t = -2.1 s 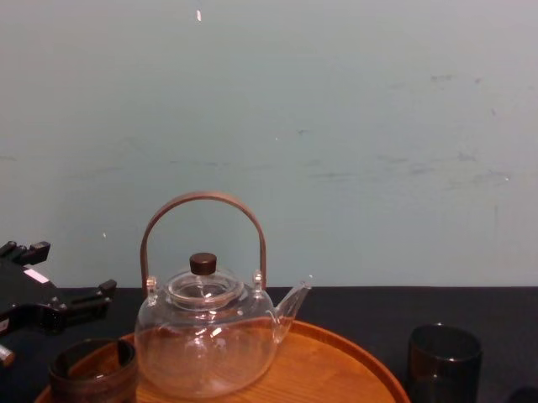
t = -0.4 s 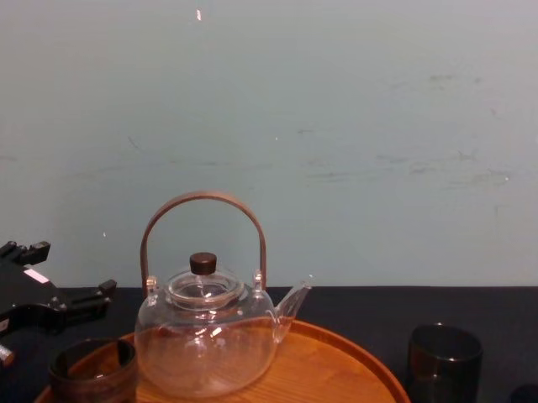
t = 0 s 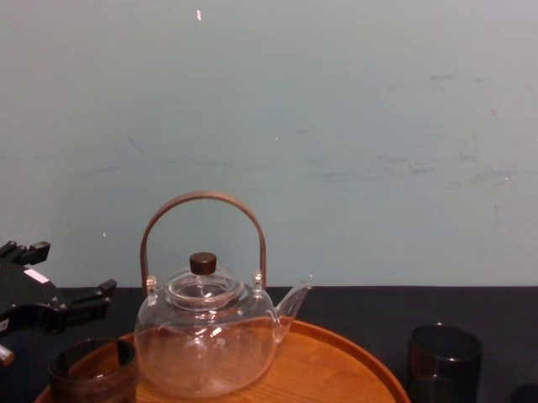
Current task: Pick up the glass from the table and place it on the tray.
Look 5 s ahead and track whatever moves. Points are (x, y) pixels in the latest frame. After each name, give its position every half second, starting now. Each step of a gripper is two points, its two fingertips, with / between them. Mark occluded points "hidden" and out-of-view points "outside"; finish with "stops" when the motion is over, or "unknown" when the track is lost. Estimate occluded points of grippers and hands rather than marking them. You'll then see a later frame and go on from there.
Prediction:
dark tinted glass cup: (526, 395) (526, 390) (461, 356) (383, 364) (336, 385) (315, 396) (314, 400) stops
right gripper: outside outside (431, 377)/(471, 330) (352, 386)/(391, 338) (314, 398)/(345, 372) (297, 401)/(324, 396) (296, 401)/(323, 401) (297, 401)/(325, 401) (298, 401)/(328, 401) (301, 401)/(332, 401) (332, 401)/(357, 401)

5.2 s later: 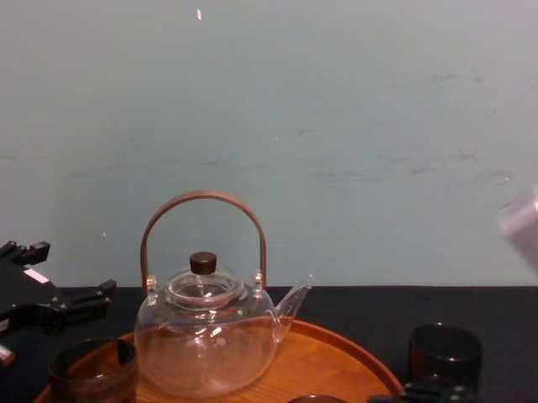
dark tinted glass cup: (445, 367) (445, 367) (445, 367) (445, 367) (445, 367) (445, 367) (445, 367) (445, 367) (445, 367) (445, 367) (451, 356)
right gripper: (351, 401)/(372, 401) (450, 401)/(467, 375) (496, 401)/(506, 388) (478, 401)/(501, 388) (460, 391)/(497, 369) (442, 375)/(493, 345) (425, 374)/(472, 343) (411, 371)/(459, 343) (411, 371)/(457, 344) (411, 370)/(456, 345) (423, 354)/(465, 330)

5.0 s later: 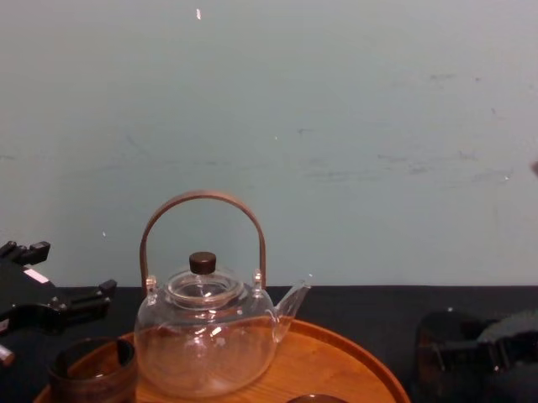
dark tinted glass cup: (451, 356) (422, 309) (373, 306) (343, 328) (335, 352) (336, 362) stops
right gripper: (423, 354)/(465, 330) (395, 311)/(435, 283) (343, 311)/(385, 278) (313, 334)/(355, 299) (305, 359)/(346, 324) (305, 370)/(347, 334) (308, 374)/(350, 338) (308, 374)/(352, 336) (311, 372)/(354, 334) (347, 354)/(387, 315) (406, 324)/(447, 291)

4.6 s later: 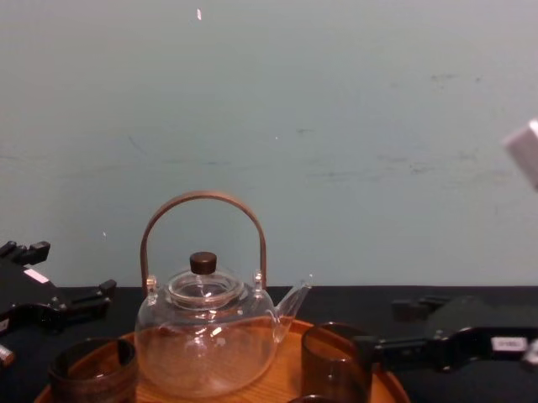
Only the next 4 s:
right gripper: (356, 349)/(395, 310) (418, 318)/(460, 287) (481, 286)/(525, 263) (482, 291)/(536, 271) (475, 304)/(532, 283) stops

